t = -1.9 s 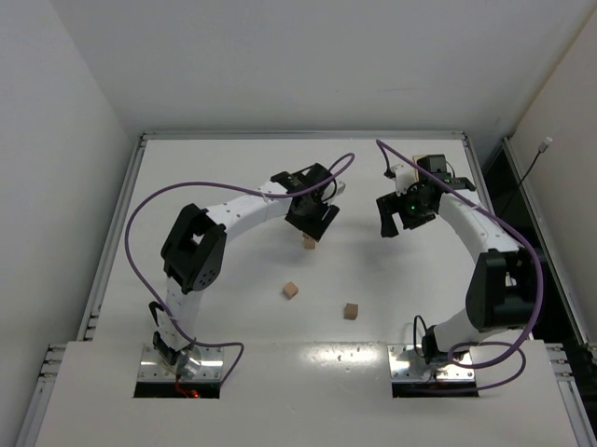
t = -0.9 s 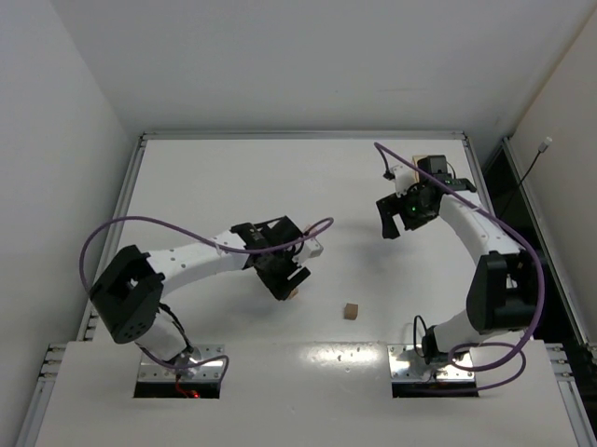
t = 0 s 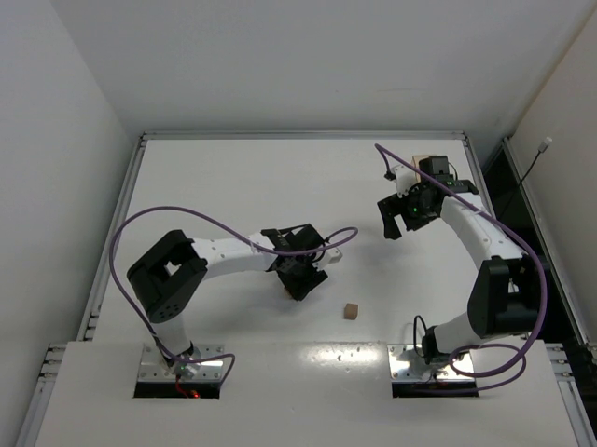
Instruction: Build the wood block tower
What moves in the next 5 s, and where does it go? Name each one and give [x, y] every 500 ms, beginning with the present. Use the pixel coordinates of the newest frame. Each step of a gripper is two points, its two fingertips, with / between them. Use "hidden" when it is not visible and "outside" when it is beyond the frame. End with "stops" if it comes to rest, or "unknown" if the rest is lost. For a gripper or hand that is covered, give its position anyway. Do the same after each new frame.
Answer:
small wooden cube: [290, 291] [290, 291] hidden hidden hidden [311, 223] [309, 228] stops
robot's left gripper: [295, 288]/[303, 299] [291, 286]/[298, 296] [308, 261]/[313, 266] [326, 213]/[331, 217] [314, 217]/[319, 221] [312, 223]/[318, 227] [311, 225]/[317, 230] [301, 217]/[324, 233] [233, 132]/[267, 133] [177, 137]/[210, 131] [166, 141]/[199, 133]
robot's right gripper: [385, 235]/[408, 224] [385, 235]/[408, 224] [385, 236]/[407, 224] [384, 237]/[406, 226] [384, 237]/[406, 226] [384, 238]/[405, 227] [384, 238]/[405, 227] [381, 239]/[401, 227] [359, 288]/[363, 260] [352, 317]/[347, 295] [346, 318]/[344, 298]

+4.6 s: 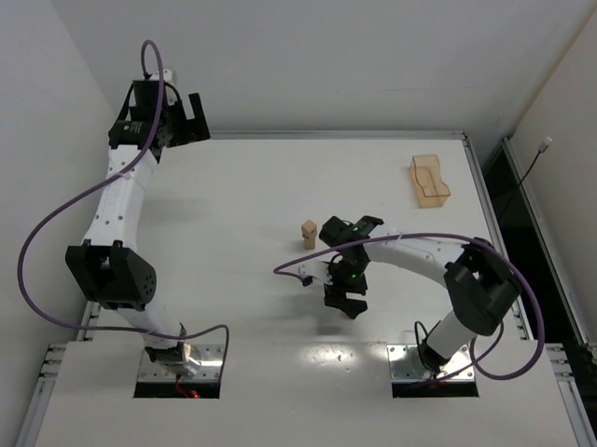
small wooden cube: [351, 311] hidden hidden hidden hidden hidden hidden hidden hidden [311, 220] [311, 221]
robot's left gripper: [175, 138]/[208, 131] [166, 141]/[198, 134] [165, 140]/[198, 133] [169, 141]/[201, 134] [169, 143]/[202, 137] [168, 143]/[201, 137] [168, 145]/[201, 139] [168, 146]/[201, 140] [169, 150]/[202, 143] stops
robot's right gripper: [350, 318]/[347, 297] [346, 319]/[345, 298] [351, 315]/[351, 304] [345, 302]/[345, 295] [298, 233]/[299, 225] [305, 211]/[307, 204] [307, 206]/[308, 199] [308, 217]/[309, 210] [307, 221]/[308, 215] [310, 224]/[310, 218] [310, 225]/[311, 219]

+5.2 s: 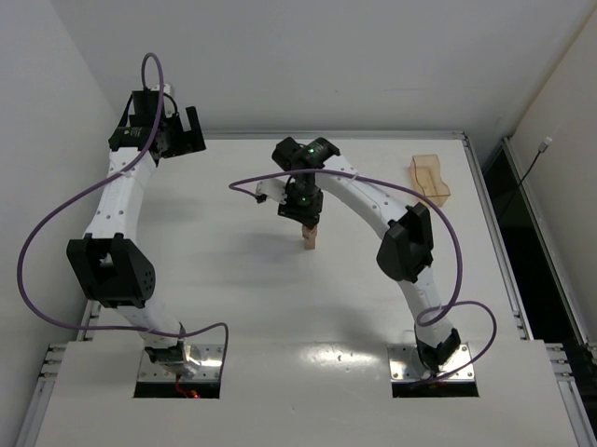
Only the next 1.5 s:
robot's left gripper: [172, 151]/[204, 145] [173, 151]/[205, 145] [176, 158]/[208, 153] [195, 198]/[226, 197]
robot's right gripper: [310, 227]/[311, 220] [308, 235]/[311, 213] [306, 215]/[315, 188] [393, 205]/[422, 191]

